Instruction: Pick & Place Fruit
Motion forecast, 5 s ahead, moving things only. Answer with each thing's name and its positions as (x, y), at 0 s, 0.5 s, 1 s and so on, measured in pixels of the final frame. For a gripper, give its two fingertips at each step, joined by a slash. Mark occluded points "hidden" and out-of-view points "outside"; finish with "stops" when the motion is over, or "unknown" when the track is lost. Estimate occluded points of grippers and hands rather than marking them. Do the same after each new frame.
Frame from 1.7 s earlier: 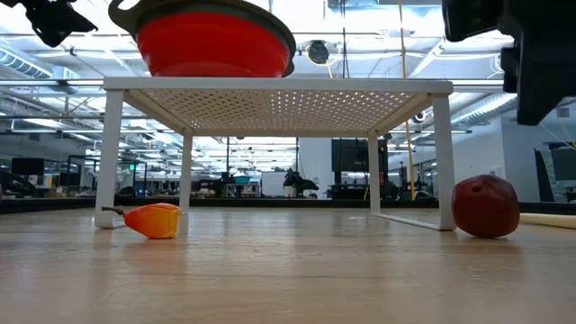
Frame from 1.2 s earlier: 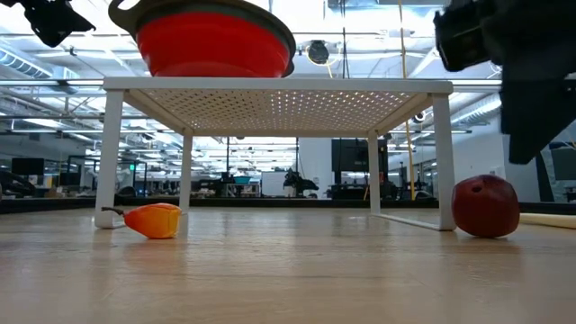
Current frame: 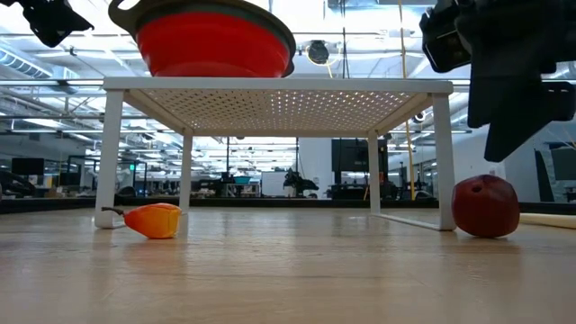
dark red apple: (485, 206) (485, 206) (485, 206) (485, 206) (485, 206) (485, 206) (485, 206) (485, 206) (485, 206) (517, 179) (536, 163)
right gripper: (492, 160)/(473, 127) (500, 168)/(477, 131) (508, 177)/(482, 136) (506, 185)/(475, 152) (502, 194)/(466, 172) (507, 178)/(487, 135) (501, 181)/(487, 153) (492, 189)/(481, 184) (479, 206)/(477, 197) (513, 176)/(506, 171) (533, 158)/(524, 155)

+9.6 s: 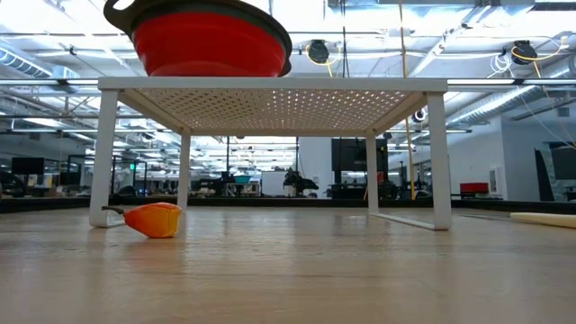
right gripper: outside (270, 0)/(281, 4) (253, 0)/(263, 7) (238, 1)/(250, 11) (232, 5)/(246, 15) (220, 9)/(236, 18) (216, 7)/(236, 16) outside outside outside outside

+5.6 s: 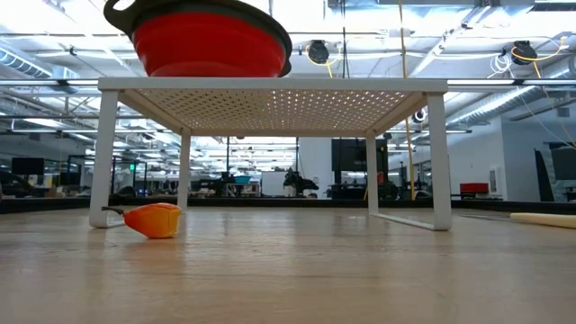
left gripper: outside outside outside outside outside (0, 162)/(0, 148) (1, 206)/(7, 189) (4, 214)/(16, 195) (5, 148)/(10, 138) (23, 0)/(49, 7) outside
right gripper: outside outside (503, 4)/(473, 11) (521, 24)/(490, 42) (526, 31)/(496, 51) stops

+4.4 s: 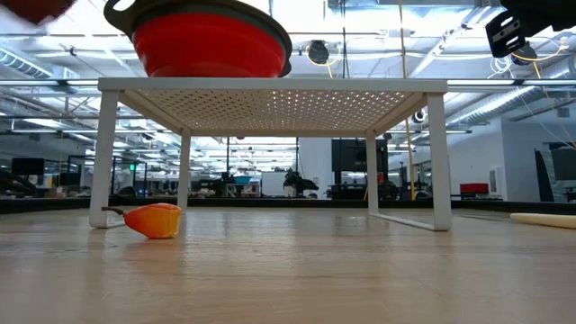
left gripper: (23, 0)/(49, 7) outside outside outside outside outside outside (225, 11)/(243, 16) stops

